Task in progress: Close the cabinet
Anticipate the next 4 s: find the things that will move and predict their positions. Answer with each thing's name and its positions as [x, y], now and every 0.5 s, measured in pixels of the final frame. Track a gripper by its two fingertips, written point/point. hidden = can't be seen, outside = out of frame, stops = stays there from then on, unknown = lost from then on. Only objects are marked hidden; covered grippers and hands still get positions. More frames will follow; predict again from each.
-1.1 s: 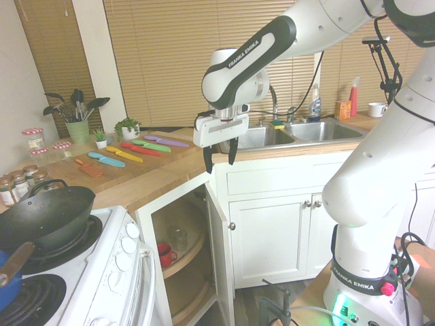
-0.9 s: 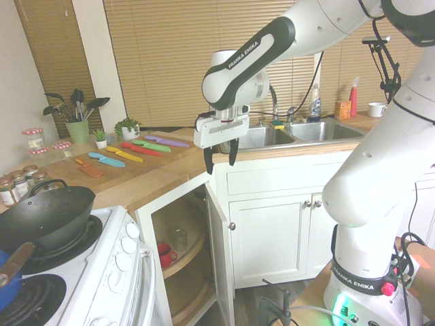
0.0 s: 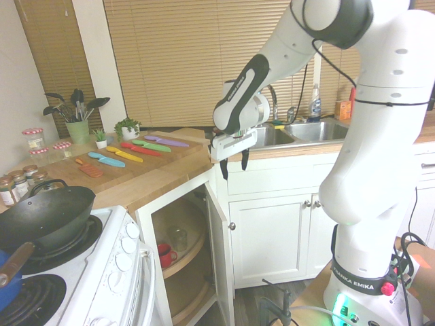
white cabinet door with metal knob: [222, 259] [222, 259] [222, 259] [222, 259] [222, 259] [222, 259] [216, 260] [203, 260] [194, 256]
robot gripper: [226, 180]/[244, 170] [234, 198]/[249, 188] [233, 199]/[244, 187] [232, 202]/[238, 193] [232, 203]/[236, 198] [229, 205]/[232, 203] [218, 211]/[221, 209] [197, 215]/[200, 213] [178, 213]/[181, 211]

